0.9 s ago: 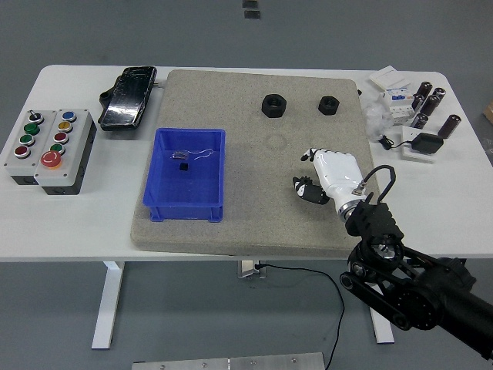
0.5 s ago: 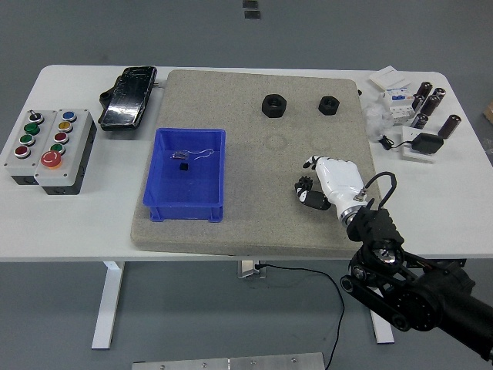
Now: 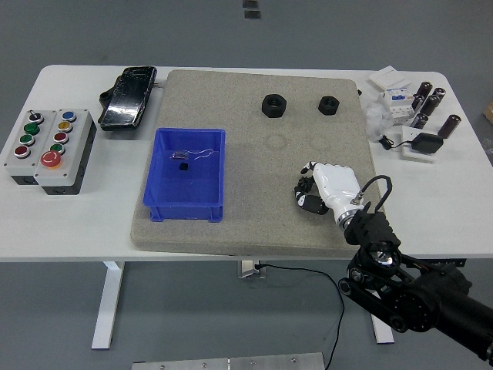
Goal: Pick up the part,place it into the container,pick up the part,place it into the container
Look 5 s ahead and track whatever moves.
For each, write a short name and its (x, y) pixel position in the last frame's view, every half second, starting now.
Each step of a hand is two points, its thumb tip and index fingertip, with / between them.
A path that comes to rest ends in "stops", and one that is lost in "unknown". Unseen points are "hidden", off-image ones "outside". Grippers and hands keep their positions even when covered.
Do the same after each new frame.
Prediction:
small black gear: (305, 183) (303, 185) (303, 186) (299, 171) (230, 138) (206, 177) (195, 196) (193, 200) stops
white five-fingered robot hand: (297, 188)/(302, 173) (295, 190)/(298, 175) (297, 189)/(299, 177) (293, 175)/(295, 163) (226, 146)/(225, 126) (203, 186)/(200, 167) (217, 167)/(217, 147) (297, 169)/(312, 143) (322, 179)/(342, 151) (328, 181)/(343, 160) (326, 174)/(337, 154)

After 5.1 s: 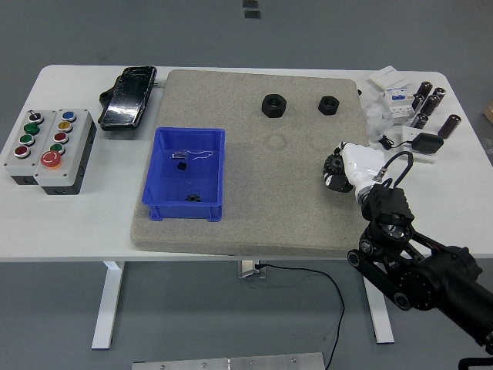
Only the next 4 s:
large black gear: (336, 166) (243, 150) (206, 167) (199, 179) (205, 188) (207, 191) stops
white five-fingered robot hand: (325, 173)/(335, 153) (235, 160)/(240, 135) (201, 181)/(200, 151) (200, 180)/(200, 151) (223, 153)/(225, 128) (287, 125)/(293, 104) (372, 114)/(382, 93) (435, 132)/(446, 94) (436, 132)/(448, 96)

